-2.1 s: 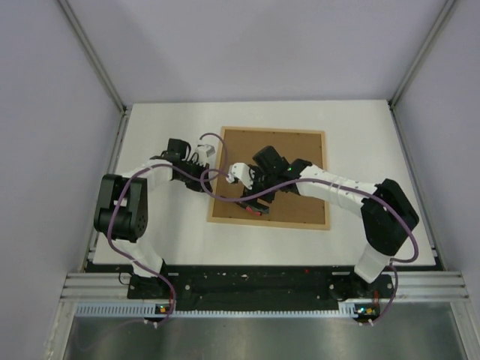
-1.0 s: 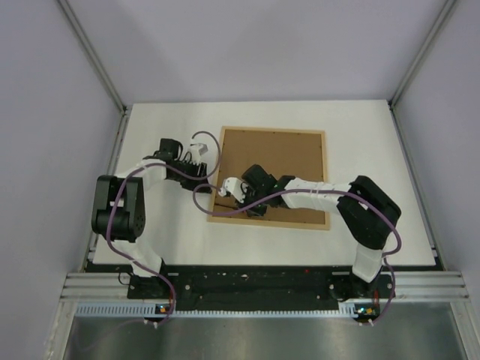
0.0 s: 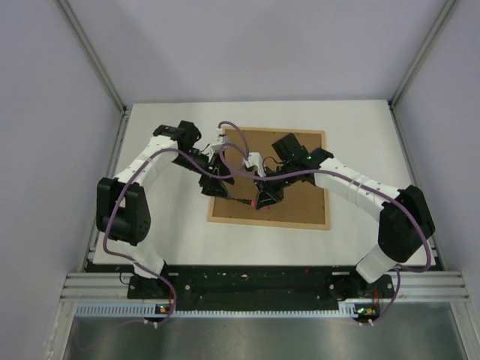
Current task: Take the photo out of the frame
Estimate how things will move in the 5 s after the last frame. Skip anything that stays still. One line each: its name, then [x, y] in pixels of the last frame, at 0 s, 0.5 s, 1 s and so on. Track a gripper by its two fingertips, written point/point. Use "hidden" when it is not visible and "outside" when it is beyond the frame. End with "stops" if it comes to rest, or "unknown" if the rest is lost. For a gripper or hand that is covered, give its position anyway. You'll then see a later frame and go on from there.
red-handled screwdriver: [247, 202] [251, 199] [254, 198] [257, 196] hidden hidden [260, 196] [267, 190] [292, 173] stops
robot's left gripper: [234, 183]/[231, 197] [237, 196]/[237, 201] [240, 197]/[240, 197] [245, 196]/[245, 196] [246, 194]/[246, 194] [244, 193]/[244, 193] [221, 170]/[222, 177] [208, 177]/[221, 183] [204, 182]/[222, 192] [205, 187]/[220, 197] [209, 192]/[217, 197]
robot's right gripper: [256, 205]/[256, 204] [260, 201]/[260, 200] [265, 206]/[267, 181] [271, 205]/[273, 180] [257, 204]/[258, 183] [259, 194]/[260, 190] [268, 199]/[269, 194] [276, 193]/[277, 189] [301, 178]/[303, 174] stops

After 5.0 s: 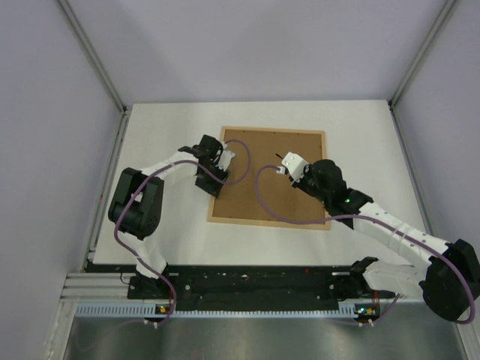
wooden picture frame: [271, 177] [278, 197] [278, 198] [278, 198] [278, 198] [276, 196] [273, 195] [269, 193] stops
red-handled screwdriver: [294, 169] [294, 169] [293, 172] [291, 174] hidden [264, 169] [253, 171] [248, 166] [248, 165] [250, 168] hidden
robot's left gripper: [209, 192]/[217, 197] [214, 191]/[215, 192] [211, 191]/[218, 194] [206, 187]/[219, 192] [214, 178]/[225, 182] [217, 177]/[222, 178] [215, 176]/[220, 176] [212, 174]/[217, 174] [208, 171]/[218, 171] [208, 161]/[219, 160] [213, 165]/[221, 163]
robot's right gripper: [302, 175]/[305, 172] [302, 175]/[305, 172] [300, 178]/[302, 174] [298, 181]/[301, 178] [287, 185]/[289, 182] [270, 179]/[272, 176] [257, 182]/[259, 179] [252, 176]/[254, 173] [253, 175]/[255, 172] [254, 177]/[256, 174] [251, 181]/[253, 178]

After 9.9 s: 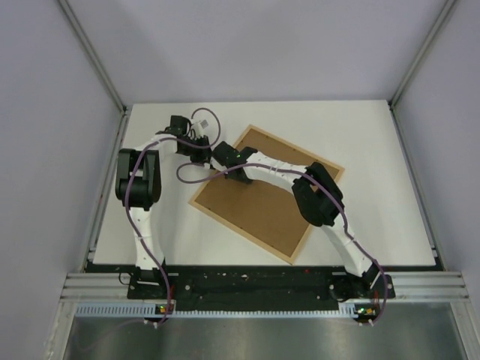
robot's left gripper: [218, 165]/[219, 165] [217, 163]/[219, 163] [217, 163]/[219, 163] [224, 169]/[225, 168] [219, 163]/[235, 162] [222, 161]/[240, 164] [221, 162]/[239, 168] [220, 165]/[231, 169] [225, 166]/[229, 168] stops
robot's right gripper: [251, 177]/[252, 173] [249, 173]/[250, 169] [244, 173]/[246, 169] [248, 180]/[249, 177] [278, 173]/[280, 169] [330, 183]/[333, 180] [340, 202]/[344, 200] [340, 207]/[343, 204] stops

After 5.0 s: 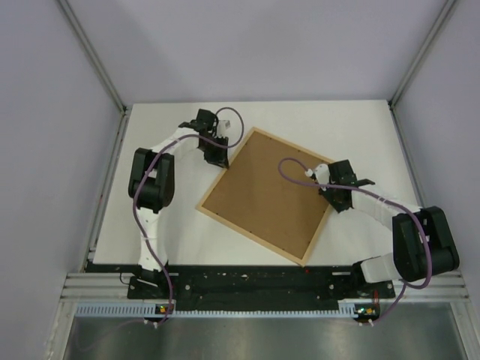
robot's left gripper: [224, 166]/[227, 166] [221, 165]/[231, 164] [221, 161]/[226, 162] [220, 161]/[228, 162] [222, 162]/[227, 163] [222, 162]/[225, 163] [222, 163]/[225, 163] [220, 161]/[224, 160] [226, 148]/[233, 147] [224, 153]/[231, 153] [225, 154]/[227, 154]
robot's right gripper: [337, 206]/[340, 203] [335, 201]/[338, 198] [334, 199]/[336, 196] [333, 199]/[336, 196] [333, 199]/[336, 196] [333, 199]/[336, 196] [333, 198]/[336, 196] [332, 196]/[335, 194] [305, 158]/[307, 155] [275, 155]/[277, 152] [266, 161]/[268, 158]

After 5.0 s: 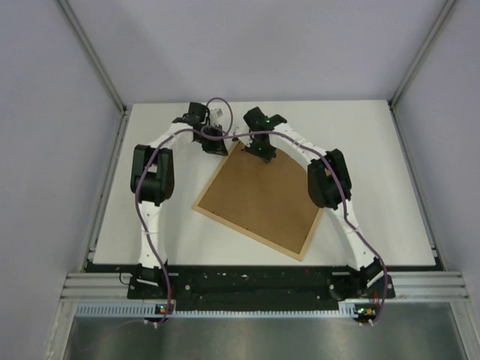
wooden picture frame: [269, 189] [269, 191] [269, 191] [270, 191] [270, 193] [270, 196] [272, 200] stops
red-handled screwdriver: [259, 153] [266, 158] [265, 148] [268, 148] hidden hidden hidden hidden hidden hidden hidden
robot's left gripper: [225, 154]/[227, 154] [218, 156]/[228, 155] [222, 149]/[232, 147] [230, 151]/[237, 151] [230, 152]/[233, 152] [226, 159]/[229, 158] stops
robot's right gripper: [266, 161]/[268, 158] [275, 165]/[276, 162] [275, 155]/[276, 152] [275, 154]/[277, 150] [281, 149]/[283, 145] [278, 150]/[279, 146] [273, 155]/[273, 151] [268, 156]/[267, 153] [264, 153]/[264, 149] [264, 156]/[264, 152] [265, 158]/[264, 154]

